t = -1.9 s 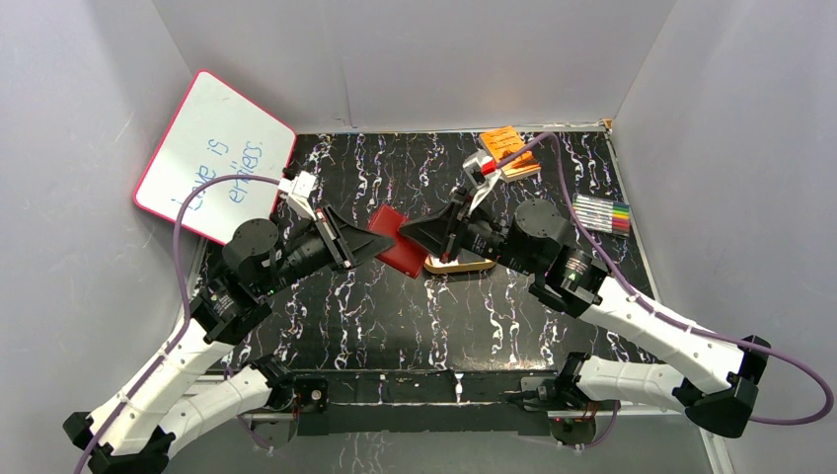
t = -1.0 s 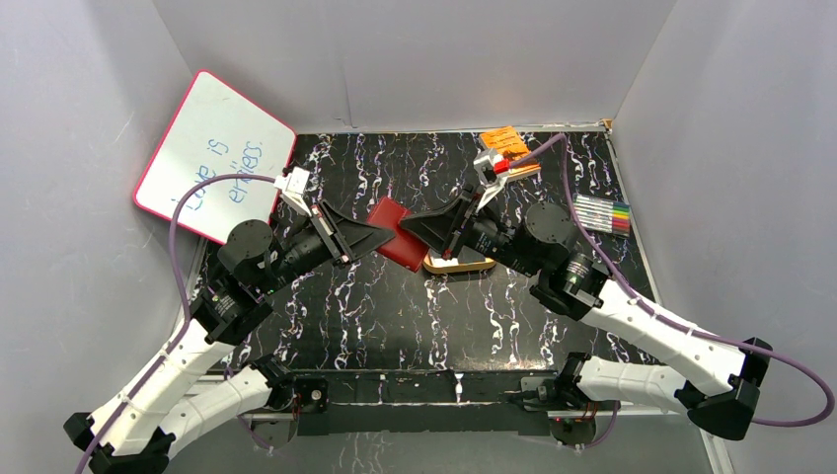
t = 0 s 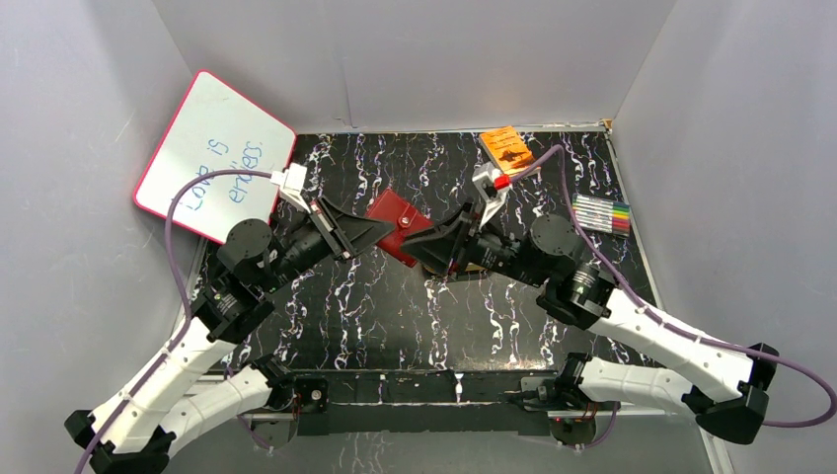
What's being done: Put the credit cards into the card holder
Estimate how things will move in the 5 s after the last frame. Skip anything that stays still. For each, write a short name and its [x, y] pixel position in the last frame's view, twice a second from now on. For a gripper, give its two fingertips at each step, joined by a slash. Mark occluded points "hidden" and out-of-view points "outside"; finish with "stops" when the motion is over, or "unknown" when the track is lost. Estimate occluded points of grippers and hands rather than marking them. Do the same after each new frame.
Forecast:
red card holder: [399, 228] [392, 244] [385, 261] [381, 280] [382, 276] [380, 272] [389, 254] [394, 244] [394, 244] [386, 243] [382, 243]
robot's left gripper: [390, 223]/[392, 222] [362, 219]/[363, 220] [377, 259]/[377, 263] [375, 276]/[375, 281] [377, 271]/[377, 275] [372, 252]/[373, 276] [376, 245]/[376, 267] [391, 238]/[385, 254] [397, 242]/[393, 251] [393, 247]/[393, 248] [383, 248]/[383, 250]
robot's right gripper: [399, 245]/[403, 239] [420, 277]/[435, 252] [411, 279]/[424, 241] [406, 298]/[406, 270] [395, 292]/[393, 282] [395, 286]/[395, 280] [406, 267]/[406, 261] [403, 262]/[403, 256] [402, 262]/[402, 256] [403, 264]/[408, 248] [400, 257]/[415, 230]

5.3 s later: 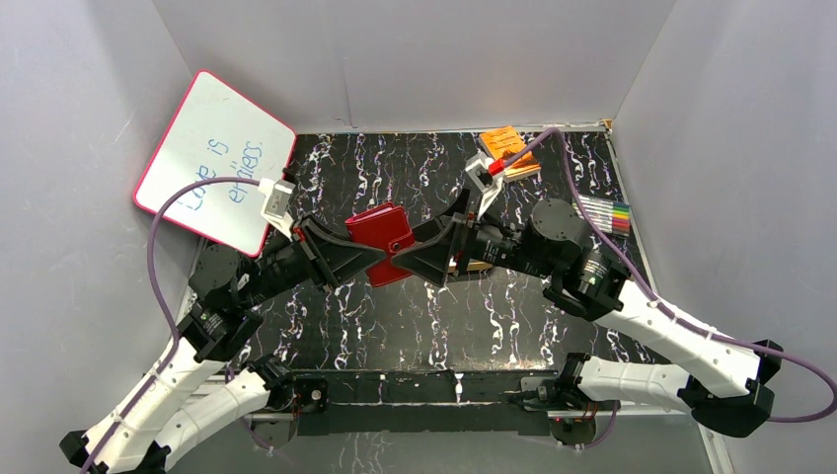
red card holder: [383, 245] [382, 245] [380, 246] [377, 247] [379, 248] [379, 249] [380, 249] [379, 250] [380, 254] [389, 261] [391, 262]
robot's left gripper: [385, 248]/[385, 250] [384, 250]/[384, 251] [380, 251]/[380, 252] [378, 252]/[379, 253] [380, 252]/[380, 253] [380, 252]/[380, 254] [382, 252]/[383, 253] [376, 253]/[377, 255] [381, 262]/[381, 263] [390, 264]/[391, 265] [392, 267]/[392, 269]
robot's right gripper: [393, 257]/[407, 232] [391, 250]/[402, 233] [390, 252]/[403, 233] [386, 253]/[399, 231] [384, 248]/[396, 226] [386, 246]/[394, 231] [386, 244]/[392, 234] [405, 246]/[418, 223] [442, 261]/[461, 235] [417, 293]/[429, 262] [414, 296]/[422, 269]

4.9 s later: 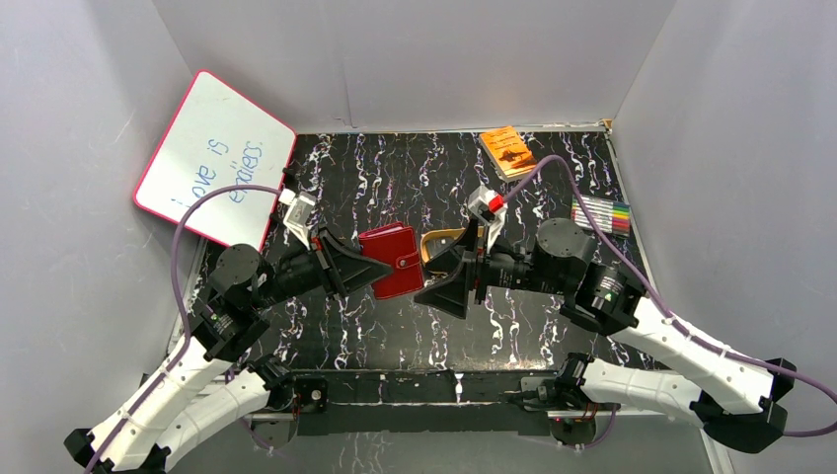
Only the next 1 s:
robot's right gripper: [415, 295]/[426, 265] [412, 294]/[419, 270] [410, 293]/[410, 274]

